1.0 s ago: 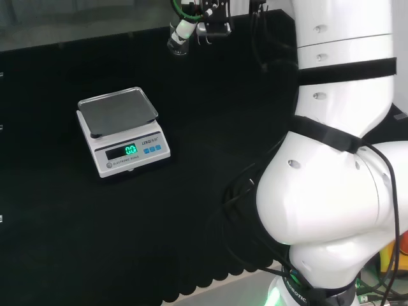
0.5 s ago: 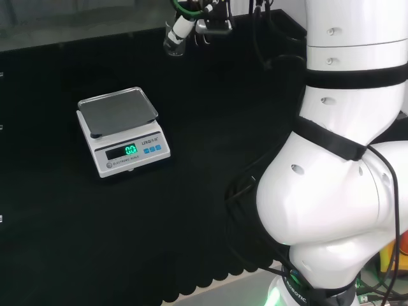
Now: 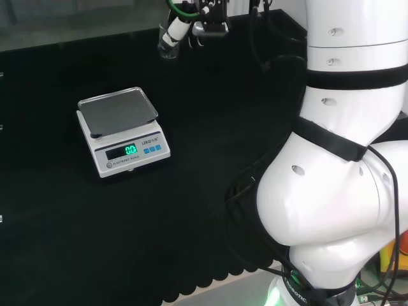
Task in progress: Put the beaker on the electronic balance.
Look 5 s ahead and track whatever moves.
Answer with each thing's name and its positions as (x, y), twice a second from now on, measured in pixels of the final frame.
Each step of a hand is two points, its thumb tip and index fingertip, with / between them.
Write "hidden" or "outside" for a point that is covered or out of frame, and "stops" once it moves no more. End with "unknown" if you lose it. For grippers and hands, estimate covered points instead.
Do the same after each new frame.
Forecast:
clear glass beaker: (169, 41) (148, 48) (129, 59) (120, 70) (116, 77) (116, 86) (117, 98) (117, 102) (116, 102) stops
white and black robot hand: (163, 48)/(175, 35) (142, 56)/(153, 42) (124, 68)/(134, 53) (114, 81)/(125, 64) (111, 88)/(121, 72) (111, 98)/(121, 81) (111, 109)/(122, 92) (111, 115)/(121, 96) (109, 116)/(120, 97) (105, 116)/(118, 97) (101, 117)/(117, 97)

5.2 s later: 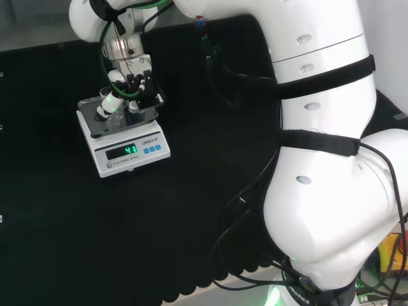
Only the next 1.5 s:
white and black robot hand: (99, 117)/(116, 98) (91, 113)/(117, 93) (89, 94)/(117, 74) (101, 78)/(127, 57)

